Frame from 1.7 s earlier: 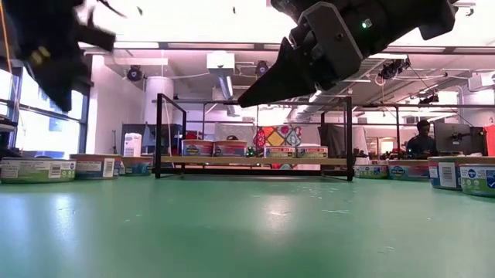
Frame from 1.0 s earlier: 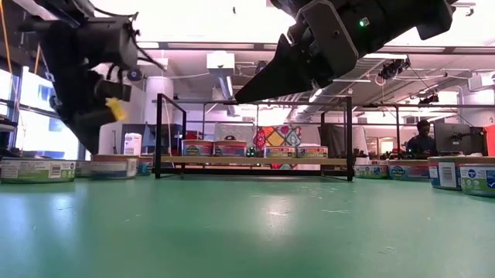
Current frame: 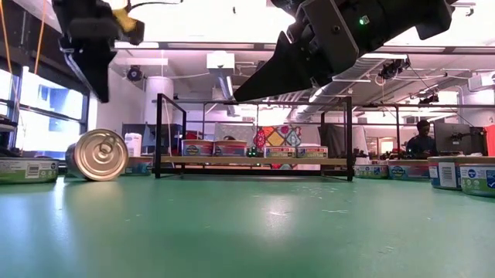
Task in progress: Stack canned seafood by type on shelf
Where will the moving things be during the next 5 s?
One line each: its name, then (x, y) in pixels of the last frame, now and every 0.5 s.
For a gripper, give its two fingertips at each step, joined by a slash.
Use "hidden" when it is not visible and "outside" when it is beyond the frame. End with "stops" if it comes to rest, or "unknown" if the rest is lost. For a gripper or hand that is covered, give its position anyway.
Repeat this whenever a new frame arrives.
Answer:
blue and pink seafood can: (97, 155) (110, 155) (85, 162) (64, 166) (103, 167) (144, 169) (167, 171) (174, 171) (177, 171) (179, 171) (181, 165)
robot's left gripper: (105, 104)/(106, 104) (102, 129)/(115, 134) (113, 146)/(128, 147) (80, 146)/(94, 151) (101, 159)/(109, 156) (173, 99)/(174, 81) (154, 152)/(157, 146) (157, 136)/(159, 132) (158, 164)/(158, 164) (157, 157)/(157, 157) (141, 163)/(141, 163)
robot's right gripper: (235, 97)/(235, 97) (236, 97)/(236, 97) (236, 97)/(236, 97) (236, 98)/(236, 98) (235, 96)/(235, 96) (236, 99)/(236, 99) (232, 164)/(237, 163) (221, 170)/(228, 169) (215, 175)/(218, 175) (219, 184)/(219, 184) (218, 184)/(218, 184)

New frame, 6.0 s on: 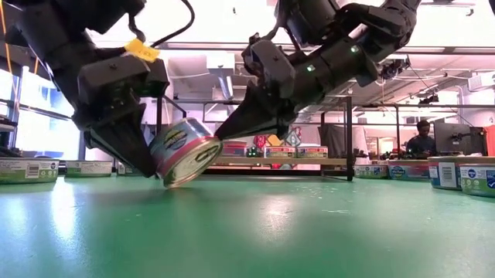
blue and pink seafood can: (185, 153) (199, 153) (211, 154) (220, 156) (220, 156) (222, 156) (232, 156) (235, 156) (218, 134) (206, 128) (199, 139)
robot's left gripper: (160, 169)/(160, 169) (170, 164)/(170, 164) (196, 174)/(196, 174) (176, 139)/(176, 139) (186, 137)/(186, 137) (204, 155)/(204, 155) (234, 111)/(234, 111) (202, 146)/(202, 146) (165, 123)/(165, 123) (138, 75)/(138, 75) (137, 85)/(137, 85)
robot's right gripper: (214, 135)/(214, 135) (204, 116)/(204, 116) (204, 118)/(204, 118) (201, 85)/(201, 85) (261, 103)/(259, 108) (251, 184)/(263, 183) (279, 152)/(286, 147) (240, 156)/(256, 157) (230, 151)/(237, 148) (204, 119)/(207, 107) (200, 148)/(201, 133)

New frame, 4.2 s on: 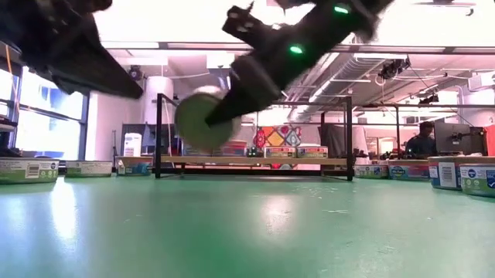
blue and pink seafood can: (207, 120) (203, 133) (196, 141) (193, 144) (193, 146) stops
robot's left gripper: (143, 92)/(143, 92) (137, 82)/(137, 82) (137, 85)/(137, 85) (137, 85)/(137, 85) (131, 81)/(131, 81) (133, 73)/(133, 73) (137, 65)/(137, 65) (102, 1)/(102, 1) outside outside (142, 53)/(142, 53)
robot's right gripper: (208, 120)/(216, 114) (204, 144)/(204, 131) (197, 150)/(198, 132) (182, 127)/(189, 114) (207, 129)/(209, 120) (206, 146)/(211, 144) (198, 137)/(202, 136) (189, 106)/(194, 105) (207, 126)/(208, 125) (209, 115)/(209, 115) (205, 113)/(206, 113)

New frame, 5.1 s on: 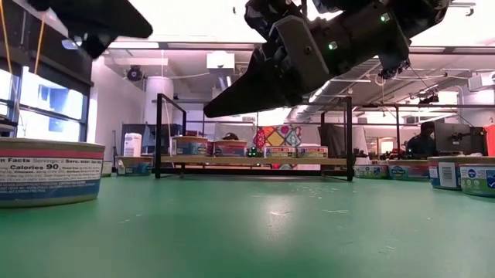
blue and pink seafood can: (42, 173) (45, 173) (72, 171) (87, 170) (87, 168) (86, 159) (112, 154) (138, 154) (138, 153) (115, 151) (97, 149)
robot's left gripper: (148, 27)/(148, 27) (36, 109)/(36, 109) (112, 138)/(112, 138) (89, 160)/(89, 160) (87, 163)/(87, 163) (84, 164)/(84, 164) (69, 186)/(69, 186) (101, 167)/(101, 167) (137, 142)/(137, 142) (132, 121)/(132, 121) (120, 98)/(120, 98)
robot's right gripper: (206, 113)/(207, 114) (204, 110)/(206, 113) (205, 111)/(207, 114) (205, 111)/(207, 114) (200, 102)/(202, 105) (193, 88)/(194, 91) (130, 125)/(140, 108) (155, 153)/(167, 148) (127, 176)/(143, 171) (115, 189)/(133, 182) (107, 173)/(129, 169)

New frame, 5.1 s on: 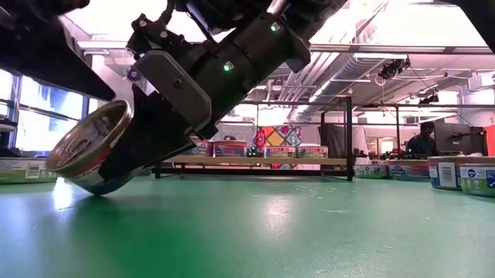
blue and pink seafood can: (94, 148) (89, 149) (71, 151) (71, 151) (64, 150) (71, 151) (74, 151) (75, 151) (82, 151) (101, 152) (111, 154)
robot's left gripper: (113, 95)/(113, 95) (91, 138)/(91, 138) (96, 152)/(96, 152) (68, 151)/(68, 151) (84, 142)/(84, 142) (102, 139)/(102, 139) (86, 112)/(86, 112) (39, 114)/(39, 114) (106, 102)/(106, 102) (45, 103)/(45, 103) (67, 127)/(67, 127)
robot's right gripper: (107, 172)/(129, 169) (102, 166)/(126, 165) (74, 109)/(100, 118) (123, 126)/(124, 116) (87, 146)/(87, 138) (107, 127)/(111, 130) (109, 126)/(114, 123) (96, 146)/(94, 142) (138, 145)/(135, 148) (142, 187)/(145, 182) (177, 176)/(180, 173)

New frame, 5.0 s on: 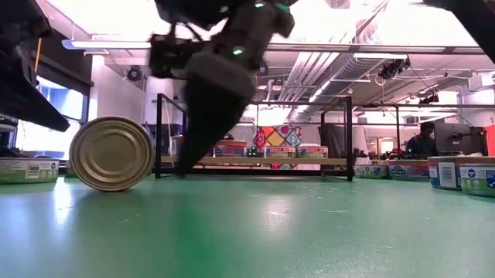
blue and pink seafood can: (111, 154) (112, 154) (112, 154) (112, 154) (116, 153) (124, 151) (173, 128) (224, 121) (233, 142) (233, 147) (233, 147)
robot's left gripper: (66, 125)/(66, 125) (73, 122)/(73, 122) (74, 123)/(74, 123) (74, 123)/(74, 123) (79, 121)/(79, 121) (81, 119)/(81, 119) (70, 129)/(70, 129) (78, 122)/(78, 122) stops
robot's right gripper: (184, 174)/(186, 172) (188, 143)/(192, 143) (160, 94)/(163, 105) (134, 102)/(138, 106) (131, 131)/(133, 131) (125, 149)/(126, 146) (194, 115)/(197, 102) (232, 133)/(233, 120) (228, 146)/(230, 131) (229, 120)/(233, 110) (238, 144)/(239, 143)

